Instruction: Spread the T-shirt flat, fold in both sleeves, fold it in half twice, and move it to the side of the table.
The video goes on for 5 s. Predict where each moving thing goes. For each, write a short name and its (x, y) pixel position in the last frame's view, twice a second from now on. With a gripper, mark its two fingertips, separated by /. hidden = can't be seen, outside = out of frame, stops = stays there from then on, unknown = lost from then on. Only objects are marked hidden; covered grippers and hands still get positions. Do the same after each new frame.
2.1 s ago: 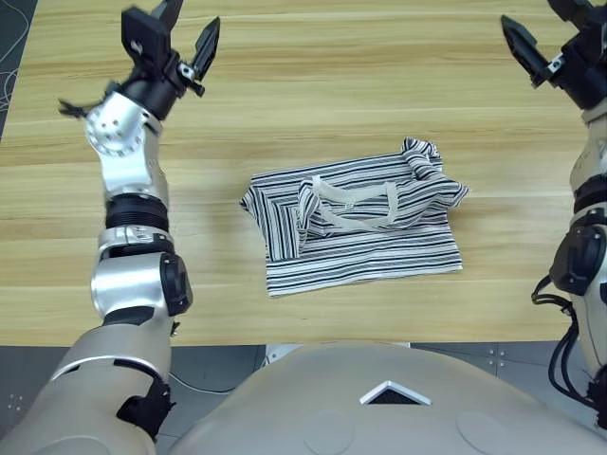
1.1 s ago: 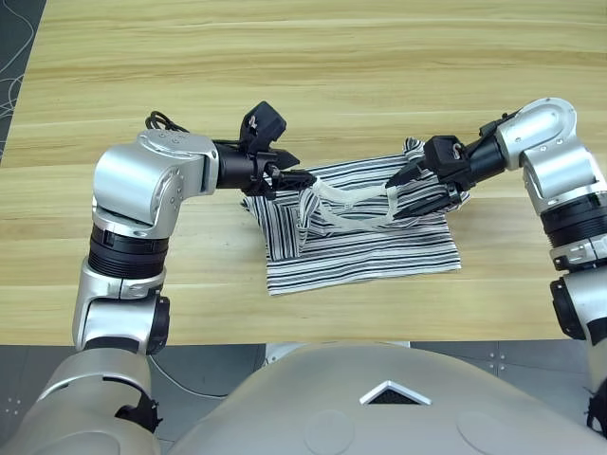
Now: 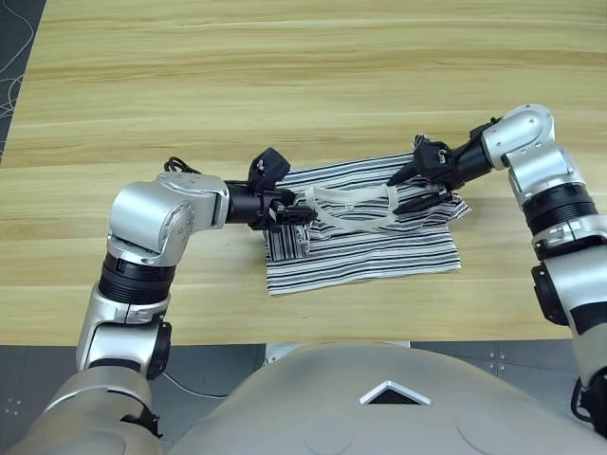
black-and-white striped T-shirt: (357, 219) (357, 219) (356, 219) (356, 218) (355, 232) (348, 244) (323, 153) (321, 155) (322, 160) (316, 165) (308, 172)
left gripper: (297, 196)/(317, 214) (302, 205)/(312, 214) (295, 201)/(298, 205) (277, 187)/(279, 192) (276, 212)/(275, 220) (282, 240)/(275, 248) (243, 44)/(244, 51) (228, 51)/(246, 83) (301, 63)/(305, 98) (322, 102)/(320, 130) (323, 152)/(320, 173)
right gripper: (393, 212)/(387, 185) (393, 207)/(391, 191) (397, 200)/(397, 192) (403, 196)/(404, 187) (407, 226)/(406, 217) (405, 252)/(399, 244) (380, 100)/(379, 93) (345, 94)/(347, 60) (336, 84)/(338, 38) (342, 76)/(347, 31) (350, 72)/(357, 29)

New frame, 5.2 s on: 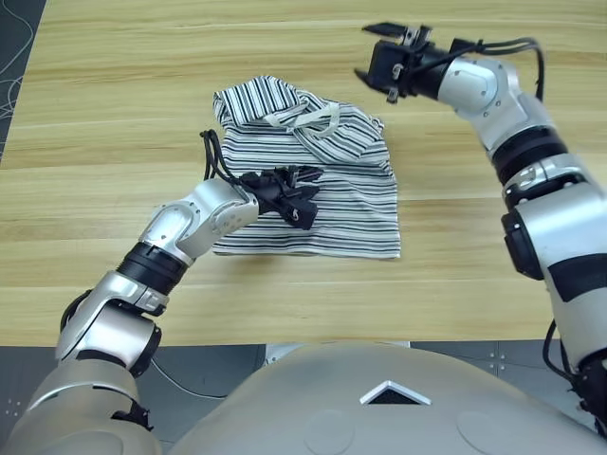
black-and-white striped T-shirt: (305, 174) (303, 193) (313, 191) (316, 190) (309, 204) (304, 214) (304, 214) (314, 218) (331, 224) (338, 226) (339, 226)
left gripper: (323, 172)/(320, 190) (322, 194)/(316, 210) (321, 202)/(315, 219) (325, 201)/(321, 218) (320, 218)/(314, 234) (325, 144)/(323, 169) (289, 89)/(299, 118) (247, 94)/(263, 120) (223, 99)/(241, 123) (282, 46)/(295, 74) (339, 136)/(344, 162)
right gripper: (354, 70)/(361, 28) (325, 174)/(323, 141) (365, 134)/(372, 105) (360, 111)/(362, 81) (380, 87)/(388, 51) (372, 89)/(382, 51) (335, 130)/(339, 95) (343, 171)/(342, 138) (373, 202)/(371, 172) (382, 209)/(380, 180) (379, 209)/(377, 180)

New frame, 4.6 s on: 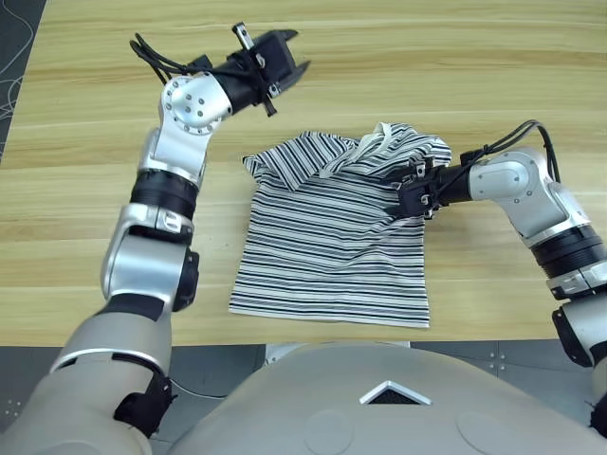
black-and-white striped T-shirt: (339, 226) (339, 227) (335, 224) (332, 220) (330, 215) (320, 223) (318, 225) (316, 225) (325, 222) (330, 218) (331, 213)
left gripper: (298, 33)/(310, 62) (349, 162)/(352, 187) (289, 126)/(293, 138) (251, 93)/(258, 98) (226, 63)/(240, 64) (282, 47)/(296, 66) (302, 184)/(302, 204) (297, 187)/(298, 206) (298, 196)/(300, 216) (303, 191)/(306, 212) (307, 149)/(315, 171)
right gripper: (383, 209)/(380, 180) (378, 209)/(376, 180) (376, 209)/(372, 181) (373, 209)/(368, 182) (371, 209)/(365, 183) (352, 229)/(344, 200) (351, 138)/(356, 102) (314, 155)/(319, 125) (352, 133)/(361, 104) (364, 119)/(376, 90) (348, 95)/(361, 63)

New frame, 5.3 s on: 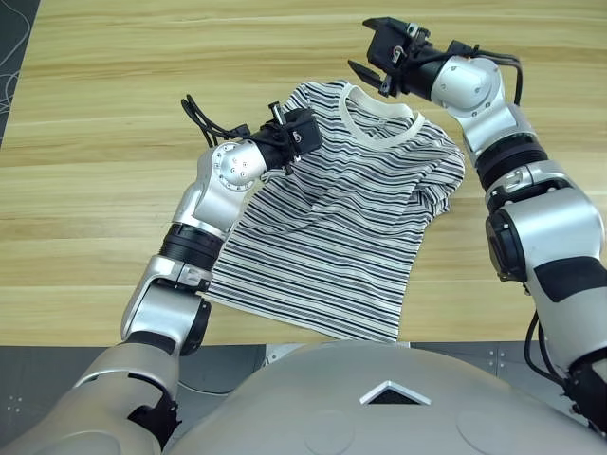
black-and-white striped T-shirt: (331, 212) (323, 196) (312, 188) (315, 188) (316, 187) (316, 185) (316, 184) (317, 185) (318, 187) stops
left gripper: (304, 111)/(319, 134) (280, 95)/(295, 118) (259, 95)/(276, 117) (245, 102)/(262, 125) (243, 105)/(260, 128) (243, 106)/(259, 130) (243, 107)/(259, 131) (243, 109)/(259, 133) (242, 112)/(258, 135) (239, 113)/(255, 136) (236, 115)/(252, 137)
right gripper: (348, 61)/(362, 23) (370, 114)/(383, 80) (402, 130)/(416, 99) (432, 124)/(446, 96) (422, 132)/(434, 101) (404, 144)/(412, 110) (398, 150)/(405, 116) (407, 149)/(414, 117) (411, 154)/(417, 122) (417, 160)/(423, 129) (423, 166)/(429, 136)

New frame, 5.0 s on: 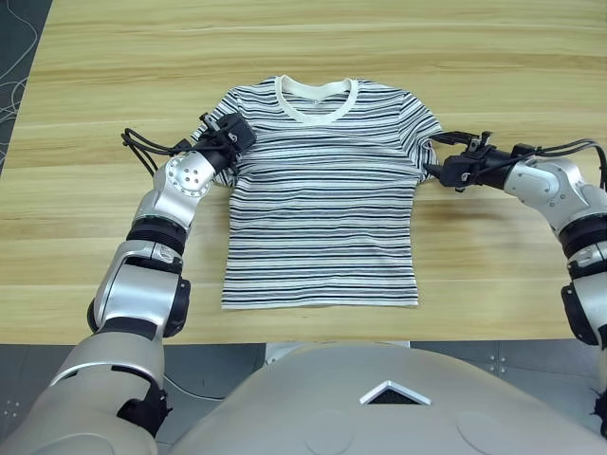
left gripper: (236, 115)/(252, 137) (239, 100)/(252, 124) (216, 98)/(231, 113) (180, 115)/(202, 110) (200, 132)/(218, 118) (214, 144)/(229, 132) (218, 146)/(227, 135) (221, 147)/(226, 137) (231, 142)/(234, 134) (236, 129)/(238, 122) (256, 126)/(258, 121)
right gripper: (423, 166)/(429, 136) (423, 153)/(429, 124) (427, 141)/(436, 112) (434, 134)/(445, 105) (432, 136)/(442, 105) (425, 137)/(435, 107) (423, 141)/(433, 111) (422, 145)/(432, 115) (410, 150)/(417, 121) (403, 151)/(409, 122) (399, 151)/(405, 122)

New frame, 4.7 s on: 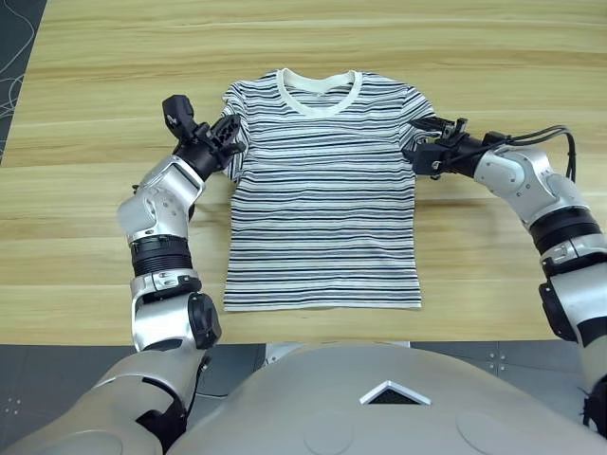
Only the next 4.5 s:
left gripper: (236, 121)/(238, 116) (269, 129)/(271, 124) (282, 140)/(288, 138) (280, 141)/(307, 150) (220, 105)/(251, 115) (213, 103)/(244, 112) (211, 103)/(242, 111) (211, 101)/(243, 110) (214, 103)/(246, 111) (215, 106)/(246, 114)
right gripper: (401, 150)/(408, 121) (398, 152)/(403, 123) (397, 150)/(401, 121) (402, 140)/(409, 112) (441, 122)/(459, 110) (429, 123)/(447, 117) (416, 125)/(433, 122) (416, 130)/(424, 130) (424, 121)/(428, 122) (398, 110)/(402, 111)

